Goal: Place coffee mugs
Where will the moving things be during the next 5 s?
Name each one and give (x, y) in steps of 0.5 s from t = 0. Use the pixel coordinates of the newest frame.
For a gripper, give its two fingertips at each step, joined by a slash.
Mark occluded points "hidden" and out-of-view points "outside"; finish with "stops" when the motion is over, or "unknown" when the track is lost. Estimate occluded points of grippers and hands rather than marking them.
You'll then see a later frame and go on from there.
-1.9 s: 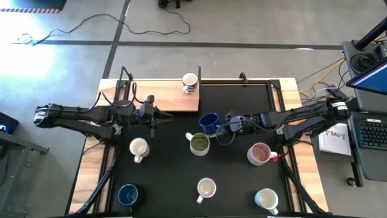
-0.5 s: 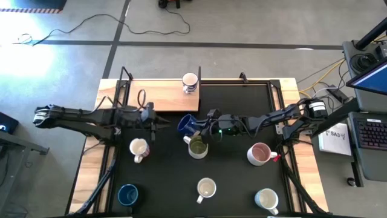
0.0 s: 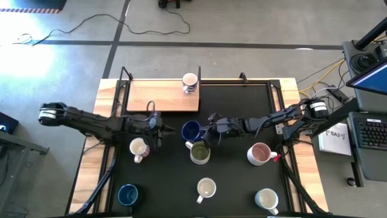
dark blue mug: (193, 131) (200, 132) (203, 132) (203, 132) (204, 132) (206, 133) (206, 135) (206, 136) (203, 135) (198, 134) (197, 133)
left gripper: (176, 129)/(175, 133) (182, 132)/(181, 136) (188, 128)/(186, 135) (194, 124)/(190, 133) (197, 125)/(191, 134) (199, 126)/(192, 136) (199, 129)/(193, 137) (198, 132)/(194, 136) (196, 132)/(193, 136) (194, 131)/(190, 135) (193, 131)/(190, 135)
right gripper: (200, 128)/(201, 132) (206, 129)/(208, 132) (209, 129)/(211, 132) (209, 128)/(211, 131) (209, 129)/(210, 132) (209, 129)/(211, 132) (209, 130)/(210, 133) (209, 130)/(210, 133) (205, 127)/(208, 133) (206, 124)/(210, 133) (213, 121)/(217, 131)

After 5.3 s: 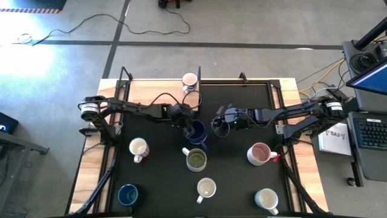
dark blue mug: (197, 133) (191, 124) (181, 109) (178, 100) stops
left gripper: (193, 130)/(190, 134) (189, 123)/(185, 127) (180, 108)/(176, 112) (178, 99)/(174, 103) (179, 99)/(175, 103) (180, 98)/(173, 104) (175, 101)/(170, 110) (170, 104)/(167, 115) (175, 106)/(171, 115) (180, 105)/(175, 113) (184, 103)/(179, 110)

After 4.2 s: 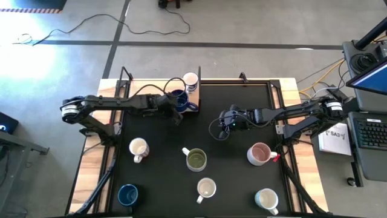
left gripper: (177, 107)/(173, 116) (182, 105)/(177, 112) (186, 103)/(180, 108) (190, 101)/(183, 105) (189, 101)/(183, 105) (189, 101)/(183, 105) (189, 101)/(183, 105) (190, 101)/(184, 105) (189, 101)/(183, 105) (188, 101)/(182, 105) (186, 100)/(179, 104)

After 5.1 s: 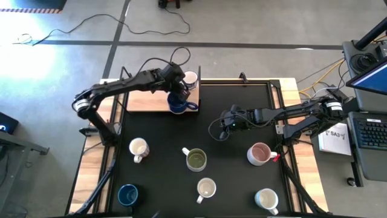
dark blue mug: (178, 102) (178, 102) (178, 102) (178, 102) (178, 101) (178, 100) (182, 99) (187, 100) (189, 100) stops
left gripper: (185, 99)/(179, 104) (184, 102)/(177, 106) (182, 105)/(175, 108) (181, 107)/(172, 111) (181, 106)/(174, 110) (180, 105)/(175, 109) (183, 105)/(179, 109) (187, 106)/(182, 110) (188, 106)/(184, 110) stops

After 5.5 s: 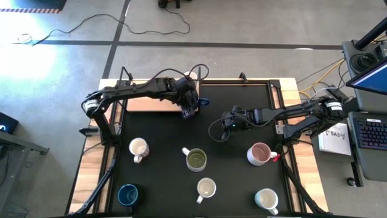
white mug with red pattern: (140, 149) (140, 149) (140, 149) (140, 149) (140, 149) (140, 149) (140, 148) (141, 134) (142, 117) (141, 105) (140, 99)
left gripper: (193, 105)/(183, 110) (184, 126)/(174, 131) (170, 147)/(159, 151) (151, 154)/(141, 157) (141, 154)/(132, 157) (139, 153)/(134, 157) (139, 152)/(135, 155) (142, 138)/(139, 141) (146, 121)/(143, 124) (146, 109)/(142, 112) (145, 102)/(141, 105)
right gripper: (220, 125)/(223, 135) (221, 126)/(224, 136) (229, 124)/(232, 133) (234, 122)/(237, 132) stops

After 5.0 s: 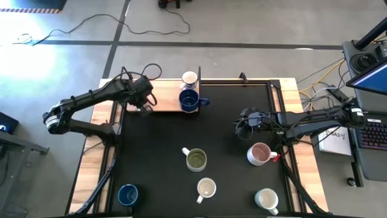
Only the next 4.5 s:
white mug with red pattern: (140, 99) (140, 97) (139, 95) (139, 94) (138, 94) stops
left gripper: (145, 102)/(141, 105) (145, 100)/(141, 104) (145, 98)/(140, 103) (146, 101)/(139, 106) (146, 107)/(138, 112) (145, 107)/(136, 112) (145, 106)/(136, 110) stops

